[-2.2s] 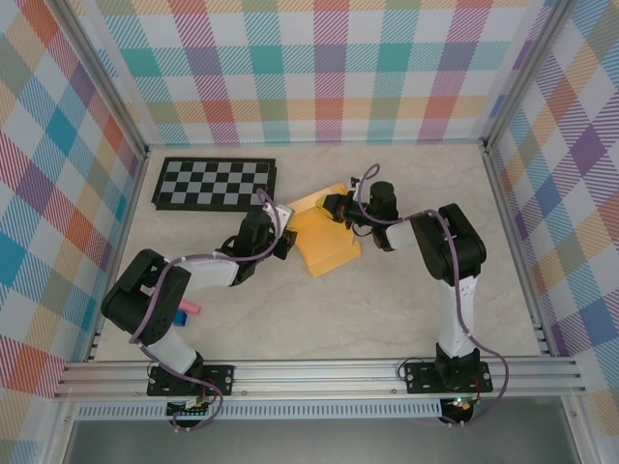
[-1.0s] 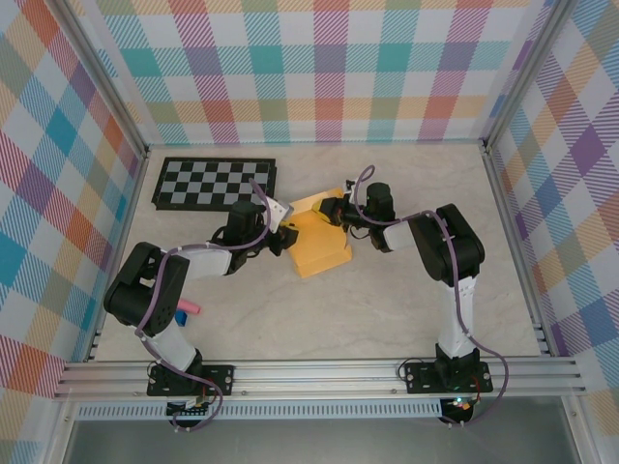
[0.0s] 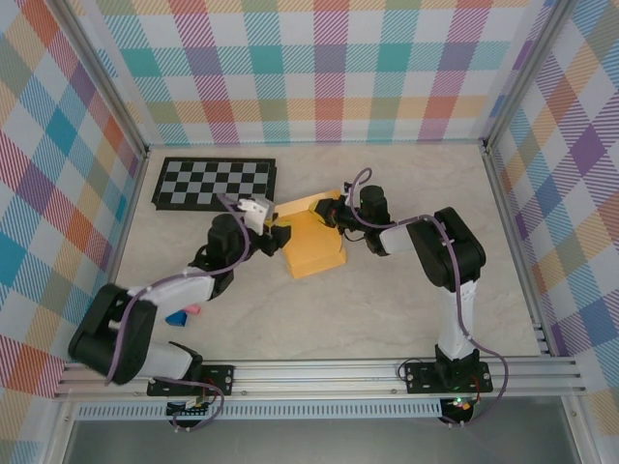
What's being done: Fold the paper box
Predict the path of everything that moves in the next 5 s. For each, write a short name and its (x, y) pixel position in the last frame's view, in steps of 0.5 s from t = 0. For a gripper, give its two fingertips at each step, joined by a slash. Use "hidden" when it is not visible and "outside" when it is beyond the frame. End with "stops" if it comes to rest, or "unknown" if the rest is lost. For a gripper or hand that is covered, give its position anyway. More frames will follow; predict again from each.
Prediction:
robot's left gripper: (277, 215)/(290, 223) (246, 219)/(267, 217) (254, 211)/(268, 200) (272, 221)/(285, 211) (278, 217)/(290, 207) (278, 221)/(294, 224) (281, 223)/(297, 231) (280, 223)/(292, 228) (278, 222)/(290, 227) (278, 221)/(289, 226) (280, 218)/(290, 221)

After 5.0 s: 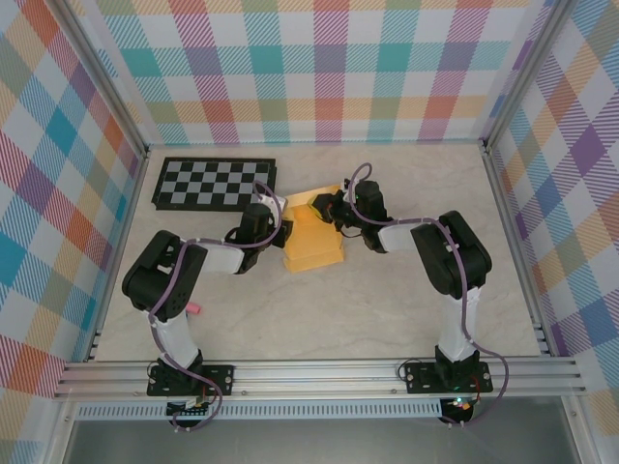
yellow paper box: (312, 227) (309, 223) (309, 232) (309, 241) (312, 248) (315, 250) (320, 250) (323, 250) stops
robot's left gripper: (280, 218)/(289, 222) (278, 208)/(294, 213) (274, 209)/(292, 218) (277, 223)/(293, 234) (278, 224)/(294, 235) (283, 223)/(294, 231) (282, 231)/(298, 243) (284, 235)/(299, 249) (276, 239)/(299, 258) (276, 243)/(294, 257) (277, 249)/(294, 259)
robot's right gripper: (308, 204)/(308, 204) (309, 207)/(309, 207) (308, 209)/(308, 209) (312, 210)/(312, 210) (316, 222)/(316, 222) stops

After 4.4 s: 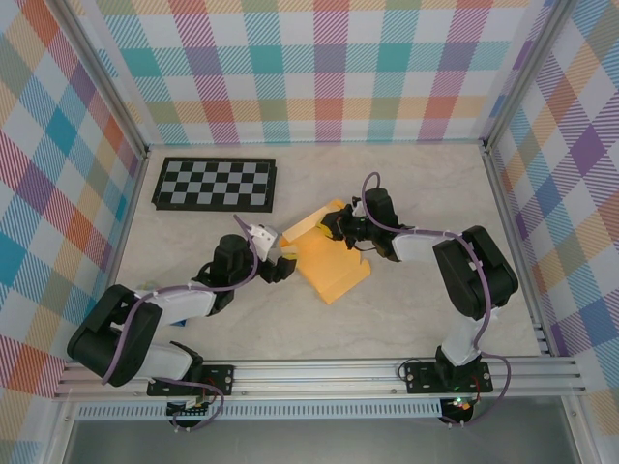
yellow paper box: (324, 250) (325, 251) (326, 252) (329, 252) (332, 243) (330, 238) (328, 235) stops
robot's left gripper: (277, 242)/(295, 257) (275, 249)/(293, 260) (287, 249)/(296, 254) (288, 242)/(299, 247) (294, 232)/(302, 235) (295, 233)/(301, 235) (299, 229)/(306, 233) (283, 227)/(301, 235) (255, 211)/(275, 214) (243, 219)/(272, 218) (249, 227)/(274, 225)
robot's right gripper: (318, 225)/(318, 225) (318, 225)/(318, 225) (319, 225)/(319, 225) (320, 224)/(320, 224) (313, 232)/(313, 232) (330, 219)/(332, 222) (378, 182)/(388, 185) (384, 179)/(394, 177) (339, 188)/(344, 174) (326, 181)/(324, 163) (310, 200)/(308, 190)

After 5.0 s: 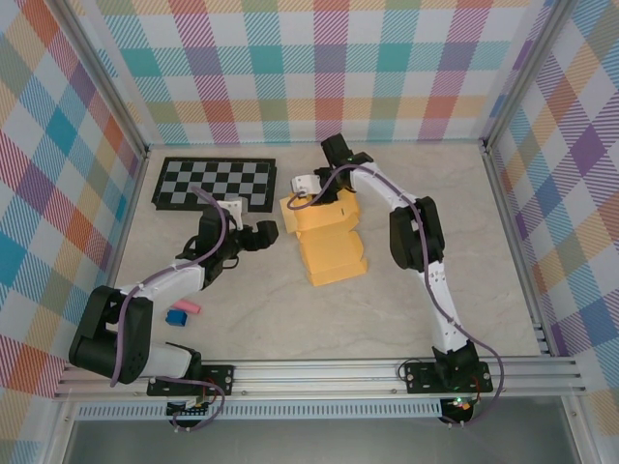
robot's left gripper: (249, 227)/(274, 225) (249, 230)/(274, 228) (250, 231)/(275, 229) (251, 232)/(275, 229) (251, 232)/(275, 230) (253, 232)/(277, 229) (260, 226)/(283, 224) (274, 208)/(292, 216) (284, 210)/(298, 219) (291, 214)/(300, 220) (296, 210)/(307, 217)
robot's right gripper: (310, 200)/(308, 191) (314, 190)/(312, 184) (317, 194)/(315, 184) (314, 181)/(312, 170) (319, 192)/(318, 185) (321, 189)/(321, 189) (320, 185)/(320, 185) (321, 187)/(321, 187) (321, 193)/(321, 193) (322, 198)/(322, 198) (325, 200)/(325, 200)

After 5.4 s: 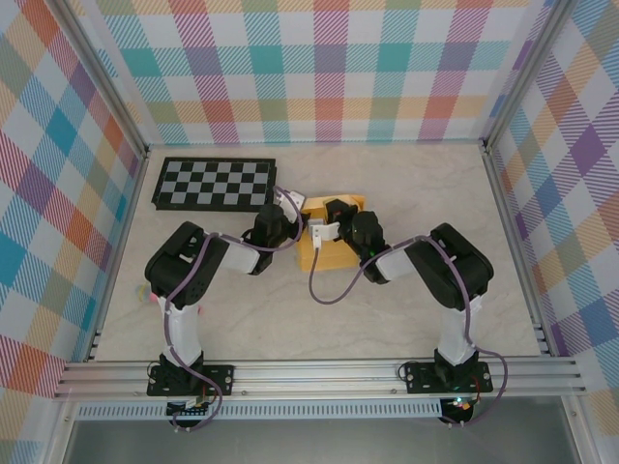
yellow paper box: (331, 232) (330, 238) (327, 233) (324, 228) (319, 236) (314, 244) (310, 249) (308, 248) (306, 246) (308, 241) (310, 239)
robot's left gripper: (297, 205)/(307, 210) (305, 207)/(307, 209) (301, 205)/(302, 206) (291, 205)/(293, 205) (299, 215)/(300, 216) (298, 216)/(300, 216) (296, 215)/(297, 216) (292, 215)/(293, 215) (286, 215)/(288, 215) (283, 215)/(284, 215) (282, 217)/(283, 217)
robot's right gripper: (325, 202)/(325, 202) (330, 207)/(330, 207) (335, 203)/(340, 192) (390, 198)/(400, 193) (366, 226)/(372, 217) (348, 232)/(350, 223) (348, 240)/(348, 230) (345, 239)/(347, 230) (336, 234)/(340, 226) (329, 225)/(335, 217) (326, 220)/(332, 213)

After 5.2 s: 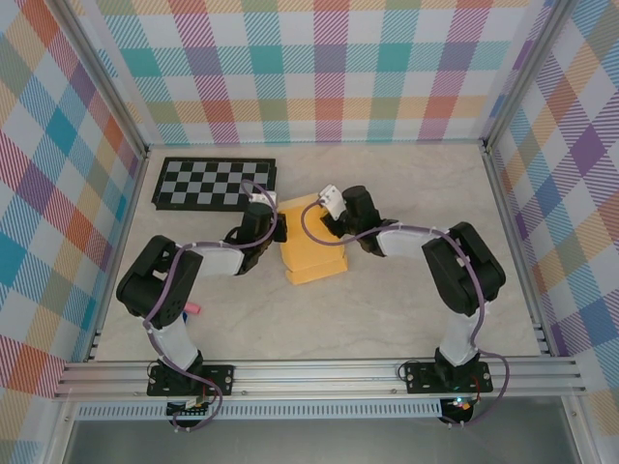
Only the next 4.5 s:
yellow paper box: (311, 238) (321, 238) (321, 245) (321, 250) (324, 245) (326, 241) (330, 244) (332, 245) stops
robot's left gripper: (281, 216)/(282, 216) (285, 219)/(286, 219) (292, 224)/(293, 224) (293, 223)/(296, 223) (292, 224)/(293, 223) (289, 224)/(291, 223) (293, 223)/(295, 223) (299, 222)/(300, 222) stops
robot's right gripper: (324, 215)/(330, 209) (332, 211)/(335, 210) (341, 228)/(344, 228) (342, 228)/(345, 228) (338, 227)/(346, 227) (343, 246)/(354, 244) (368, 199)/(384, 204) (348, 203)/(362, 213) (345, 209)/(355, 217) (348, 212)/(356, 218)

